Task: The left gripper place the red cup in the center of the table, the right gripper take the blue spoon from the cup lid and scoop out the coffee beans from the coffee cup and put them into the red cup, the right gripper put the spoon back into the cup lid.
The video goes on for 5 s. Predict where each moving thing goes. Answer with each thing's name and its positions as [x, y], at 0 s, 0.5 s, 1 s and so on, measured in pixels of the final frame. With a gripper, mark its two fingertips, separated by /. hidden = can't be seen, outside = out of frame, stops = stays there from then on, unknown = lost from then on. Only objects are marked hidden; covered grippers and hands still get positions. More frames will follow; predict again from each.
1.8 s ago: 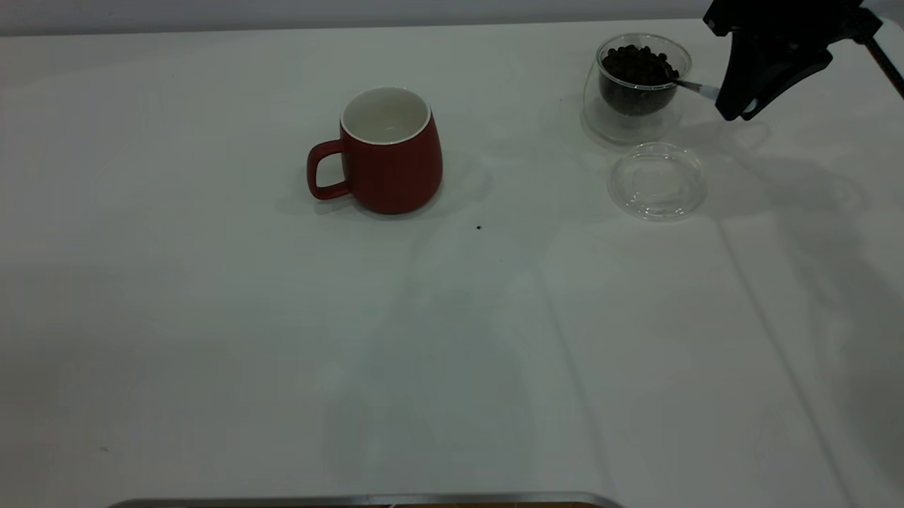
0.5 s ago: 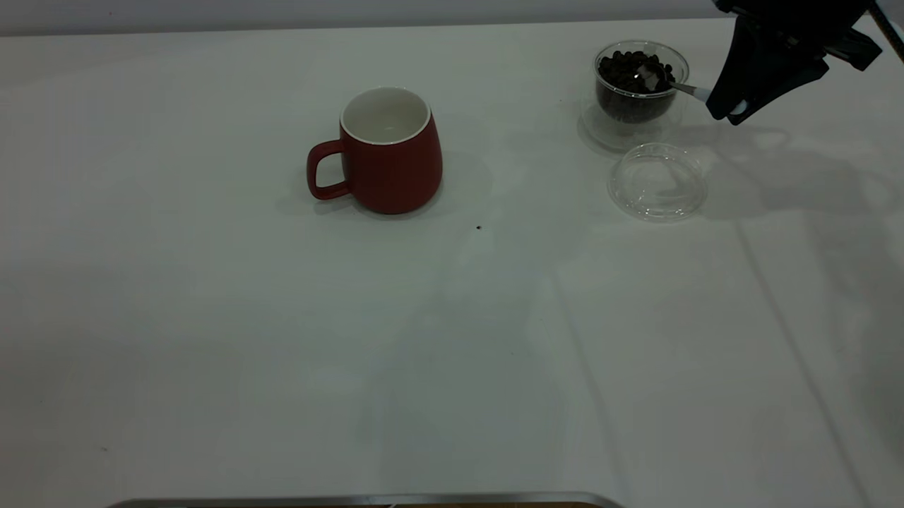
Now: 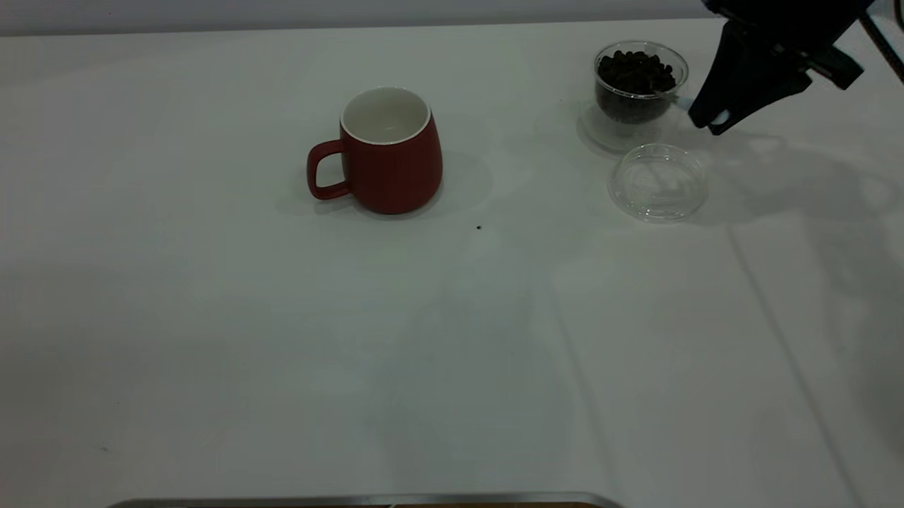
blue-handled spoon: [677, 100] [658, 101] [664, 98] [660, 97] [650, 101] [647, 97] [642, 97] [640, 93] [640, 87] [648, 76] [653, 59]
robot's right gripper: [699, 118]/[708, 122] [673, 118]/[682, 124] [682, 111]/[691, 118] [678, 111]/[686, 118] [663, 113]/[671, 121] [659, 109]/[667, 117] [656, 100]/[664, 109] [652, 102]/[659, 111] [655, 95]/[661, 105] [664, 84]/[669, 95] [672, 71]/[677, 81]

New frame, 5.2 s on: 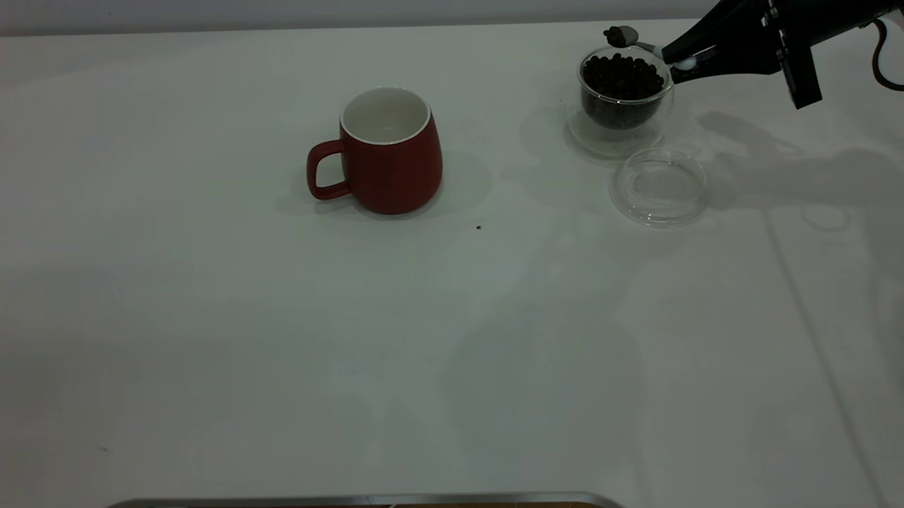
blue-handled spoon: [651, 49] [632, 52] [575, 65] [523, 75] [472, 89] [427, 114] [422, 116] [438, 105] [463, 100] [620, 130] [692, 157]
robot's right gripper: [667, 60]/[672, 71] [652, 62]/[656, 73] [592, 75]/[598, 86] [548, 85]/[554, 96] [492, 100]/[499, 111] [439, 129]/[447, 139] [450, 148]/[459, 156] [468, 167]/[477, 172] [500, 127]/[509, 131] [663, 145]/[671, 150] [734, 168]/[742, 174]

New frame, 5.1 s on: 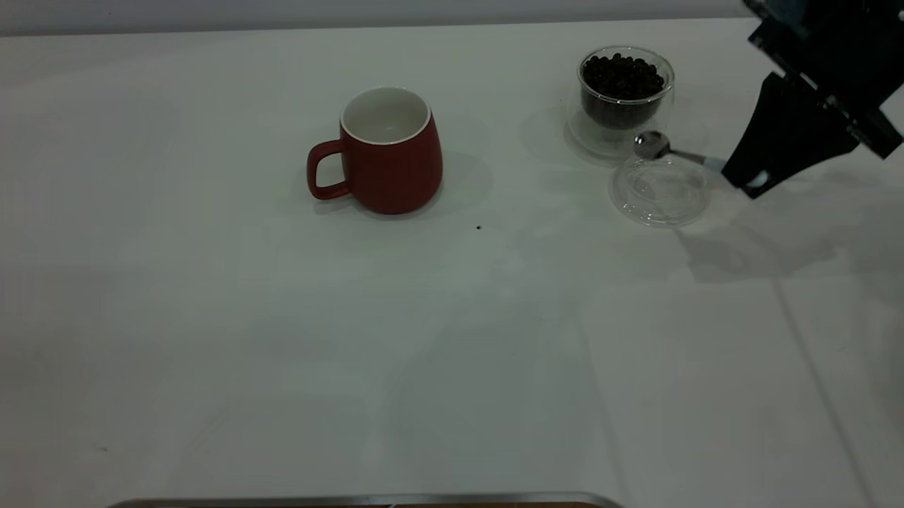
blue-handled spoon: [699, 161] [710, 177] [687, 182] [677, 183] stops
robot's right gripper: [733, 177]/[742, 183] [744, 206]/[753, 213] [711, 203]/[719, 209] [704, 202]/[712, 208] [698, 216]/[707, 222] [697, 219]/[721, 235] [737, 145]/[764, 158] outside outside outside outside

